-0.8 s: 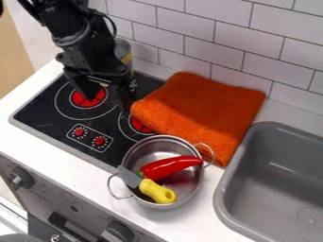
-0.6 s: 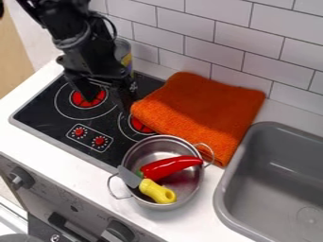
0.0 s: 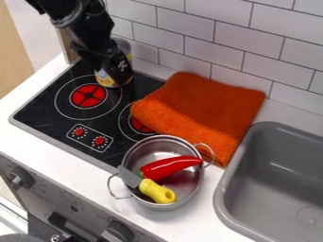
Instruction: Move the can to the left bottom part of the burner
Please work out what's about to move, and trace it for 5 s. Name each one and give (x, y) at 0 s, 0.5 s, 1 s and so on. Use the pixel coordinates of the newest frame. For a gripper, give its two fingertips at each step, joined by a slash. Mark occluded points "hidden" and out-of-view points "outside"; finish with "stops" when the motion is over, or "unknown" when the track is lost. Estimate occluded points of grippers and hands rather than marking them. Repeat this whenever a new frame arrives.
yellow pineapple can: (113, 63) (113, 63) (112, 63) (109, 65) (106, 67) (100, 69) (78, 76) (57, 82) (41, 89) (28, 96) (17, 101)
black robot gripper: (97, 70)/(123, 85) (117, 56)/(143, 76) (126, 48)/(152, 69) (118, 46)/(144, 66) (111, 44)/(136, 62) (101, 44)/(125, 61) (81, 53)/(104, 71) (62, 62)/(83, 80) (47, 70)/(67, 88) (33, 78)/(53, 95) (22, 84)/(42, 100)

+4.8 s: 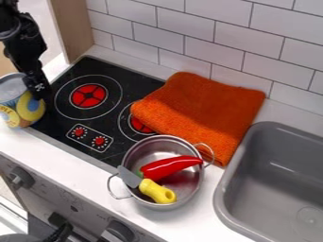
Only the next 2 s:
yellow pineapple can: (19, 101) (14, 103) (8, 105) stops
black robot gripper: (25, 83)/(45, 100) (17, 85)/(37, 102) (10, 87)/(29, 104) (29, 82)/(49, 99) (62, 77)/(83, 94)

